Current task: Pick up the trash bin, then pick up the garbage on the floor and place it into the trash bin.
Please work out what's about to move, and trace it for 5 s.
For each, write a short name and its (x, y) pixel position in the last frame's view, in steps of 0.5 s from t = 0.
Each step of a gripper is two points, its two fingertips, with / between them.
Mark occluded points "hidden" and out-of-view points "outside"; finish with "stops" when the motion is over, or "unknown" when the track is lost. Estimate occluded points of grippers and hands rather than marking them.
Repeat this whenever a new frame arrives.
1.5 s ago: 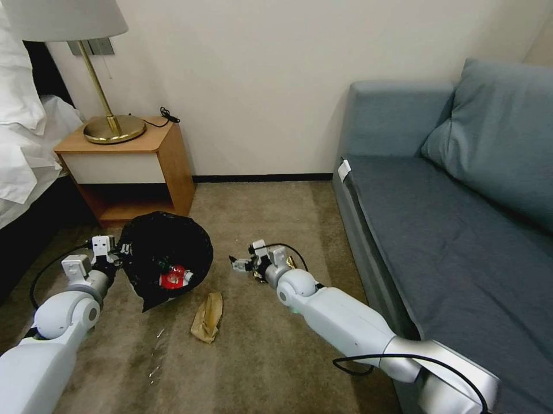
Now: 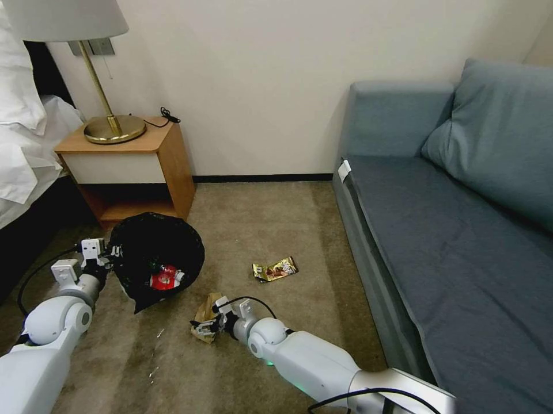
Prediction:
trash bin with black liner: (157, 260) (159, 260) (161, 260) (166, 259) (172, 257) (176, 256) (178, 254) (175, 254) (179, 250) (192, 244) (190, 242)
brown paper bag: (207, 317) (208, 317) (209, 316) (210, 316) (212, 314) (207, 310) (199, 306) (244, 284) (252, 248) (248, 178) (203, 175)
plastic bottle with red label: (165, 278) (167, 279) (169, 279) (173, 278) (179, 276) (183, 274) (185, 272) (181, 272) (185, 269) (196, 264) (195, 261)
robot's left gripper: (120, 240)/(122, 240) (124, 240)/(126, 239) (126, 241)/(128, 241) (133, 239)/(135, 239) (138, 238)/(140, 238) (145, 236)/(147, 236) (144, 235)/(145, 235) (141, 234)/(143, 234) (144, 230)/(146, 229) (160, 224)/(161, 224) (157, 222)/(159, 222)
robot's right gripper: (218, 307)/(193, 321) (207, 317)/(182, 334) (220, 323)/(196, 341) (223, 321)/(202, 337) (218, 325)/(209, 332) (212, 327)/(212, 327) (213, 322)/(213, 322) (251, 301)/(251, 301) (260, 271)/(260, 271) (254, 196)/(254, 197) (214, 196)/(214, 196)

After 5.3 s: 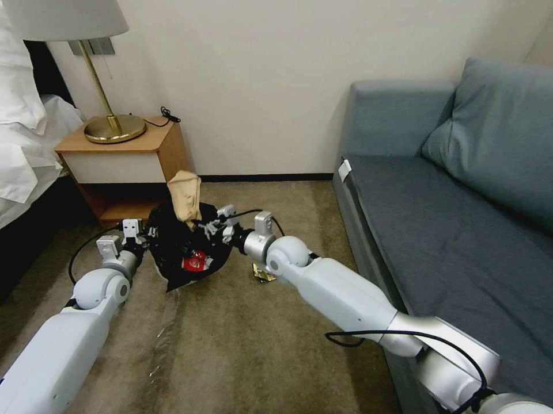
trash bin with black liner: (190, 242) (188, 242) (184, 243) (181, 245) (176, 246) (172, 248) (168, 249) (167, 249) stops
brown paper bag: (185, 198) (181, 228) (182, 254) (179, 255) (173, 257) (169, 258) (165, 259) (163, 260) stops
gold snack wrapper: (275, 270) (275, 270) (275, 270) (275, 270) (275, 270) (275, 270) (275, 270) (274, 274) (274, 285) (275, 301) (276, 313)
plastic bottle with red label: (195, 261) (194, 261) (190, 260) (188, 261) (183, 263) (179, 263) (176, 264) (175, 265) stops
robot's left gripper: (157, 222)/(159, 222) (156, 223)/(158, 223) (152, 224)/(154, 224) (148, 226)/(149, 226) (141, 227)/(143, 227) (134, 227)/(135, 227) stops
robot's right gripper: (194, 221)/(194, 222) (190, 240)/(183, 244) (200, 231)/(178, 242) (254, 206)/(226, 210) (281, 232)/(255, 232) (282, 241)/(256, 241) (287, 244)/(262, 244) (289, 246)/(264, 246) (288, 247)/(263, 247) (287, 248)/(262, 248) (288, 251)/(263, 252)

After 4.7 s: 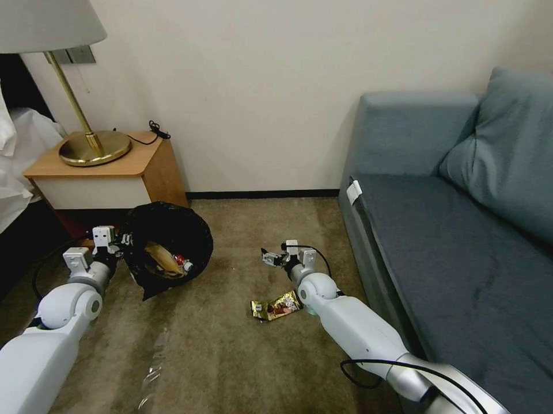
trash bin with black liner: (167, 248) (162, 253) (158, 257) (157, 261) (159, 263) (159, 266) (160, 267) (165, 266) (170, 265) stops
brown paper bag: (163, 260) (159, 264) (154, 268) (152, 272) (154, 274) (155, 277) (156, 278) (161, 277) (167, 276) stops
gold snack wrapper: (276, 307) (276, 316) (276, 326) (276, 331) (276, 331) (274, 330) (269, 330) (266, 328) (267, 324) stops
plastic bottle with red label: (175, 264) (170, 268) (165, 273) (164, 276) (166, 278) (166, 280) (167, 282) (172, 281) (177, 280) stops
robot's left gripper: (131, 228)/(133, 228) (129, 230)/(131, 229) (127, 235)/(129, 235) (117, 239)/(118, 239) (121, 241)/(123, 241) (121, 244)/(123, 244) (125, 244)/(127, 244) (126, 245)/(128, 244) (135, 244)/(136, 244) stops
robot's right gripper: (287, 249)/(262, 250) (289, 252)/(264, 254) (288, 265)/(263, 270) (286, 302)/(262, 316) (281, 318)/(258, 336) (257, 327)/(235, 347) (266, 328)/(245, 348) (265, 325)/(247, 343) (271, 324)/(252, 341) (267, 330)/(258, 339) (264, 336)/(264, 336)

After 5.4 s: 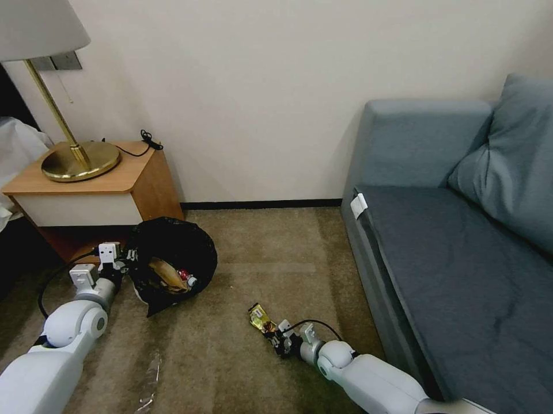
trash bin with black liner: (171, 264) (173, 263) (178, 261) (183, 259) (185, 256) (187, 254) (186, 253) (186, 253) (176, 253) (163, 253) (143, 268)
brown paper bag: (168, 274) (171, 274) (175, 272) (178, 270) (181, 268) (186, 265) (185, 264) (184, 263) (176, 263) (166, 263) (151, 280)
gold snack wrapper: (264, 323) (263, 309) (268, 285) (260, 250) (229, 220) (184, 218) (185, 235) (187, 253) (181, 256) (172, 255) (155, 270)
plastic bottle with red label: (178, 279) (180, 279) (184, 277) (189, 275) (191, 272) (196, 268) (195, 268) (195, 267) (189, 265) (182, 262) (167, 275)
robot's left gripper: (136, 243)/(138, 243) (137, 243)/(139, 243) (142, 241)/(144, 241) (148, 240)/(149, 239) (150, 237)/(151, 237) (153, 234)/(154, 234) (153, 233)/(155, 232) (150, 235)/(151, 234) (146, 234)/(147, 233) (122, 245)/(123, 244) (103, 265)/(104, 264)
robot's right gripper: (265, 335)/(265, 335) (262, 322)/(261, 322) (269, 296)/(269, 296) (264, 257)/(264, 257) (229, 221)/(228, 221) (182, 220)/(181, 220) (177, 230)/(177, 230) (189, 229)/(174, 238) (225, 213)/(196, 218) (266, 202)/(240, 201) (292, 202)/(267, 199)

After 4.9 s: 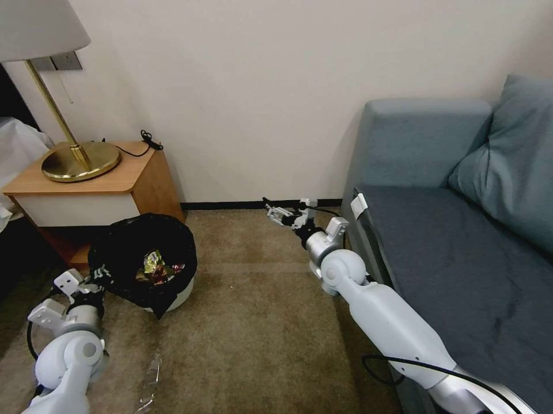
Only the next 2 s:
trash bin with black liner: (143, 266) (139, 276) (120, 286) (115, 289) (113, 291)
brown paper bag: (151, 278) (149, 288) (129, 298) (124, 303) (122, 305)
gold snack wrapper: (156, 267) (151, 279) (132, 289) (126, 294) (124, 296)
plastic bottle with red label: (168, 273) (162, 283) (142, 293) hidden hidden
robot's left gripper: (104, 261)/(106, 260) (102, 281)/(103, 280) (81, 293)/(82, 292) (74, 302)/(82, 293) (54, 308)/(83, 282)
robot's right gripper: (287, 202)/(262, 199) (304, 212)/(279, 209) (300, 221)/(276, 219) (303, 230)/(279, 229) (311, 228)/(286, 226)

